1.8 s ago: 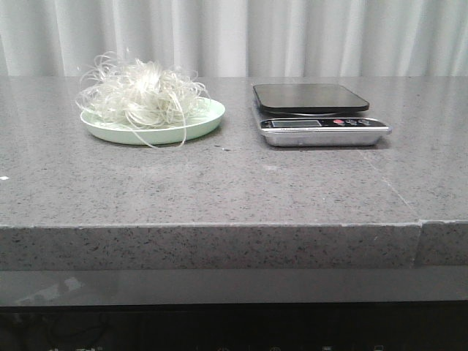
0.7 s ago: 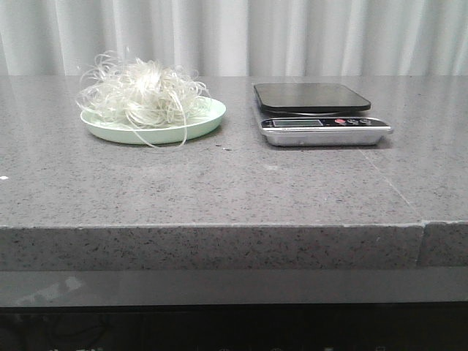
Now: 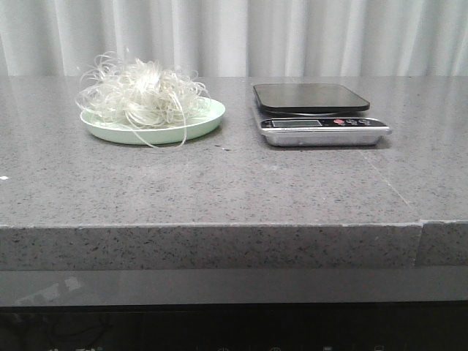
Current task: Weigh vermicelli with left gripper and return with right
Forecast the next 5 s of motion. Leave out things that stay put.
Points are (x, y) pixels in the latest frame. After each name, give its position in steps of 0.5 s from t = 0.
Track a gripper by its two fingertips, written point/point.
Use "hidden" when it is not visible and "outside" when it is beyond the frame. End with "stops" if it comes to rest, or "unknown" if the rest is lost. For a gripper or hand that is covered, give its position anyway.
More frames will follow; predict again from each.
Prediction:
white vermicelli bundle: (143, 97) (143, 97) (143, 97) (143, 97) (143, 97) (143, 97) (144, 97) (163, 67) (193, 19) (234, 30) (277, 55)
left gripper: outside outside outside outside outside (161, 70)/(119, 61) (164, 95)/(143, 86) outside outside outside outside

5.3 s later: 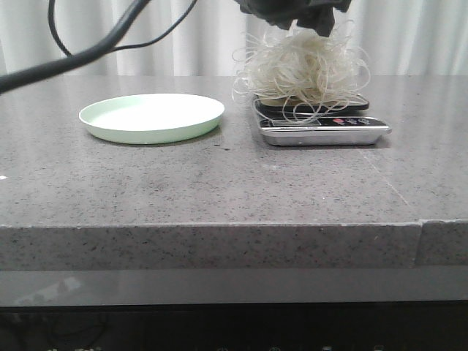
white vermicelli bundle: (303, 69) (303, 71) (303, 71) (303, 71) (303, 71) (303, 71) (303, 71) (298, 73) (296, 73) (294, 32) (233, 29)
right gripper: outside outside outside outside outside outside (303, 24)/(351, 24) (285, 64)/(325, 56) (295, 61)/(310, 58) outside outside

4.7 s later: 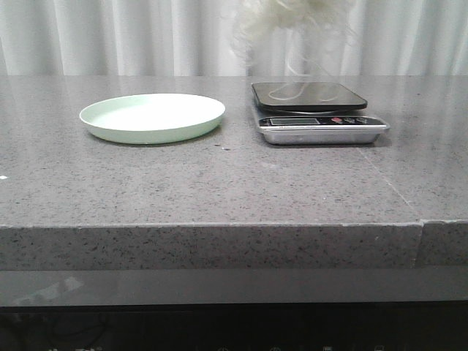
white vermicelli bundle: (292, 7) (196, 42) (140, 77) (145, 98) stops
right gripper: outside outside (128, 43)/(152, 39) (127, 61)/(165, 55) outside outside outside outside outside outside outside

